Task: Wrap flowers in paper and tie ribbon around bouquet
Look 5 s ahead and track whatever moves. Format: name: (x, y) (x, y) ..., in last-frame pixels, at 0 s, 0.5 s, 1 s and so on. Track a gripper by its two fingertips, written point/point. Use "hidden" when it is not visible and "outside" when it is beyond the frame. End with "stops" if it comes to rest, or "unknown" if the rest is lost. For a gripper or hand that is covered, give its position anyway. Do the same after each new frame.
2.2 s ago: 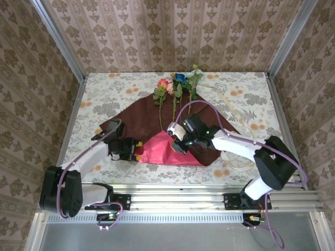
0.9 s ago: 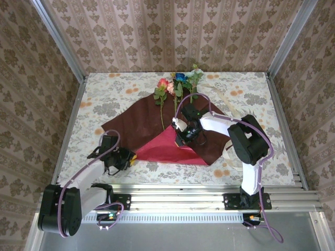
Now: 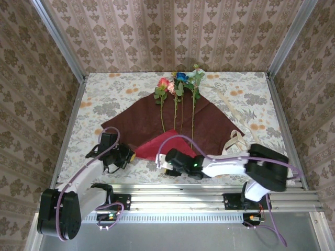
robot's left gripper: (134, 155)/(134, 155) (135, 153)/(135, 153) (144, 159)/(148, 149) (152, 152)/(152, 152) (150, 151)/(150, 151) (149, 151)/(149, 151) (149, 151)/(149, 151) (149, 151)/(149, 151) (144, 153)/(145, 148) (138, 153)/(138, 152) (140, 152)/(140, 152)
robot's right gripper: (167, 167)/(169, 155) (162, 155)/(163, 154) (163, 154)/(163, 154) (164, 157)/(165, 153) (173, 156)/(173, 156) (183, 159)/(183, 159) (191, 158)/(191, 158) (196, 159)/(197, 157) (198, 158)/(198, 157) (191, 162)/(196, 149) (159, 156)/(160, 155)

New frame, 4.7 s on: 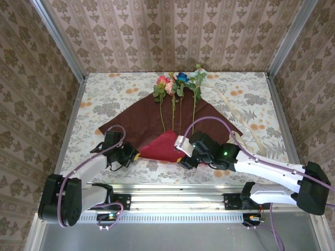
red and brown wrapping paper: (170, 130) (171, 130) (174, 130) (172, 130) (173, 130) (174, 130) (176, 130) (176, 130) (177, 130) (185, 129) (187, 130)
robot's left gripper: (139, 154)/(139, 154) (141, 152)/(141, 152) (147, 149)/(148, 149) (132, 151)/(141, 148) (134, 149)/(134, 148) (137, 149)/(137, 149) (137, 147)/(137, 147) (138, 147)/(138, 147) (141, 144)/(141, 144) (158, 139)/(158, 139) (171, 141)/(171, 141)
robot's right gripper: (179, 160)/(185, 148) (157, 158)/(158, 157) (159, 159)/(160, 159) (160, 157)/(161, 157) (159, 156)/(160, 156) (157, 144)/(159, 144) (157, 143)/(158, 143) (153, 138)/(154, 139) (161, 137)/(163, 137) (170, 148)/(172, 149) (185, 136)/(188, 138)

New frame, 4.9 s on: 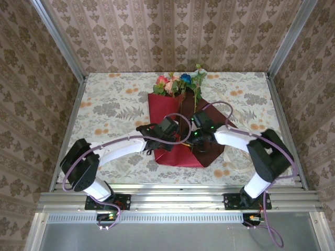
robot's left gripper: (169, 141)/(169, 141) (174, 146)/(174, 146) (172, 148)/(177, 151) (170, 148)/(178, 151) (142, 144)/(151, 139) (151, 151)/(158, 146) (157, 149)/(157, 149) (154, 138)/(157, 135) (154, 129)/(158, 125) (154, 117)/(158, 113) (154, 105)/(157, 101)
robot's right gripper: (181, 141)/(183, 142) (194, 137)/(197, 138) (189, 132)/(195, 136) (184, 133)/(185, 133) (186, 136)/(186, 137) (186, 136)/(186, 137) (186, 137)/(186, 137) (186, 138)/(186, 138) (184, 137)/(184, 137) (182, 135)/(182, 135) (181, 136)/(182, 136)

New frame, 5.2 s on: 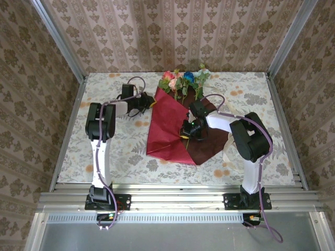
robot's left gripper: (156, 101)/(156, 101) (148, 112)/(153, 106) (149, 150)/(154, 144) (152, 148)/(152, 148) (152, 148)/(152, 148) (153, 148)/(153, 148) (153, 148)/(153, 148) (151, 148)/(151, 148) (146, 150)/(146, 150) (148, 150)/(148, 149) (149, 149)/(149, 149)
robot's right gripper: (181, 136)/(181, 136) (181, 134)/(181, 134) (181, 135)/(182, 135) (181, 134)/(184, 135) (203, 141)/(209, 146) (201, 158)/(205, 165) (201, 155)/(202, 156) (199, 148)/(199, 149) (204, 137)/(211, 141) (193, 131)/(199, 133) (214, 127)/(223, 131)

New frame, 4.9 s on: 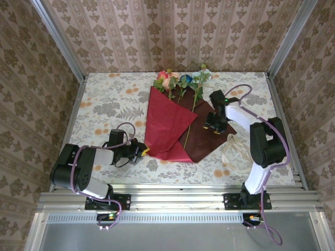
red and brown wrapping paper: (182, 126) (182, 126) (182, 126) (181, 125) (175, 120) (171, 116) (177, 122) (177, 119) (177, 117) (175, 117) (173, 116)
coral pink rose: (160, 94) (160, 94) (160, 94) (160, 93) (160, 93) (162, 93) (164, 93) stops
pale blue-white flower: (196, 96) (196, 96) (197, 96) (197, 95) (194, 94) (187, 93) stops
robot's left gripper: (149, 149)/(149, 149) (149, 149)/(149, 149) (150, 149)/(150, 149) (150, 149)/(150, 149) (152, 147)/(152, 147) (154, 147)/(154, 147) (159, 148)/(159, 148) (161, 150)/(165, 146) (158, 147)/(162, 144) (157, 145)/(161, 142) (160, 150)/(161, 149)
robot's right gripper: (207, 127)/(215, 131) (225, 126)/(235, 129) (225, 126)/(234, 128) (228, 124)/(228, 124) (207, 98)/(207, 98) (187, 81)/(188, 81) (192, 94)/(192, 94) (183, 83)/(183, 83) (182, 85)/(182, 85) (181, 84)/(182, 85) (162, 87)/(163, 87)

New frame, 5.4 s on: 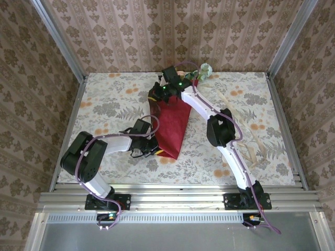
robot's left gripper: (162, 150)/(162, 150) (149, 153)/(158, 148) (150, 152)/(158, 147) (154, 154)/(154, 154) (154, 154)/(154, 154) (154, 154)/(154, 154) (154, 154)/(154, 154) (155, 154)/(155, 154) (156, 152)/(156, 152) stops
robot's right gripper: (149, 96)/(149, 96) (149, 102)/(149, 102) (149, 102)/(149, 103) (171, 82)/(177, 87) (186, 132)/(191, 135) (172, 144)/(176, 147) (172, 148)/(172, 148) (172, 136)/(174, 137) (180, 119)/(180, 119) (182, 108)/(183, 108) (186, 99)/(186, 99)

